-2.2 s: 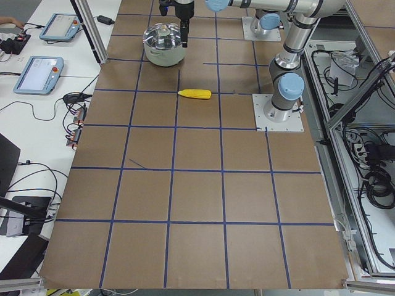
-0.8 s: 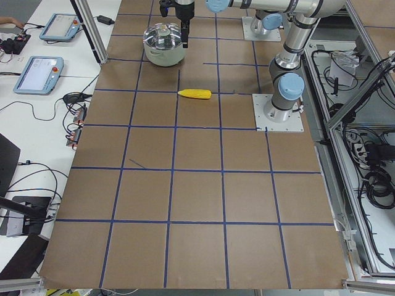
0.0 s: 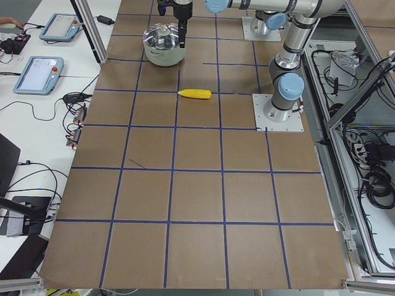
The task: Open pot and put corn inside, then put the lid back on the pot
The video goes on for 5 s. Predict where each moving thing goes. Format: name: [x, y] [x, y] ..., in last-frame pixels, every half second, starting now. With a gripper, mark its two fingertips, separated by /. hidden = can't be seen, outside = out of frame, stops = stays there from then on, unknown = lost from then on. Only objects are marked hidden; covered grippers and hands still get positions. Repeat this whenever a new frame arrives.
glass pot lid: [164, 36] [164, 36] [164, 36] [164, 36] [164, 36] [164, 35] [164, 35] [163, 31] [163, 26] hidden hidden
robot's left gripper: [182, 48]/[184, 36] [182, 48]/[184, 36] [182, 48]/[183, 36] [182, 48]/[183, 36] [182, 48]/[183, 36] [182, 48]/[183, 36] [182, 48]/[183, 36] [182, 48]/[183, 36] [181, 61]/[183, 48] [189, 78]/[190, 65] [196, 91]/[197, 79]
robot's right gripper: [165, 6]/outside [162, 18]/[164, 9] [162, 28]/[163, 19] [163, 32]/[163, 23] [163, 34]/[164, 26] [163, 34]/[163, 28] [164, 33]/[164, 28] [165, 30]/[165, 25] [165, 26]/[165, 21] [165, 9]/[166, 4] outside

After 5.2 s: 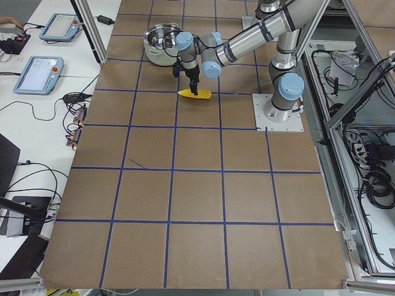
yellow corn cob: [195, 94] [195, 94] [195, 94] [188, 85] [173, 60] [163, 44] [163, 41] [163, 39] [163, 39] [164, 42] [164, 45]
robot's left gripper: [196, 94]/[197, 83] [198, 99]/[199, 87] [197, 100]/[198, 91] [192, 93]/[192, 90] [175, 68]/[176, 64] [165, 43]/[165, 40] [163, 39]/[164, 36] [166, 41]/[166, 38] [166, 44]/[167, 37] [163, 40]/[163, 29] [165, 40]/[166, 28]

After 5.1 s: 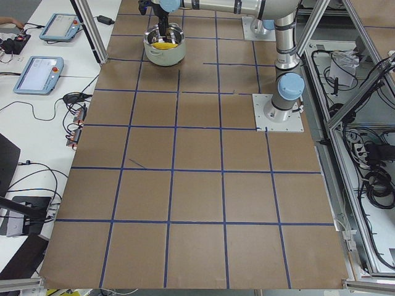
glass pot lid: hidden [170, 21] [169, 25] [168, 30] [167, 33] [165, 34] stops
robot's left gripper: [166, 41]/[167, 29] [182, 45]/[185, 33] stops
robot's right gripper: outside [172, 13]/[173, 8] [169, 26]/[169, 21] [169, 30]/[169, 25] [168, 32]/[168, 27] [166, 32]/[166, 27] stops

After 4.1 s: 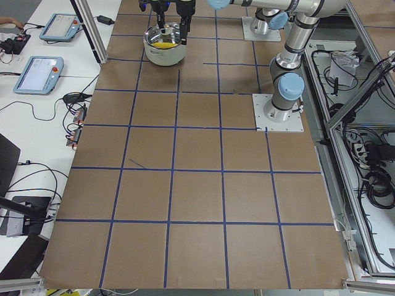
robot's right gripper: [165, 33]/[165, 27] [165, 33]/[165, 28] [165, 32]/[165, 28] [165, 32]/[165, 27] [164, 32]/[164, 27] [164, 32]/[164, 28] [163, 32]/[163, 27] [161, 32]/[161, 24] [159, 20]/[160, 12] outside outside

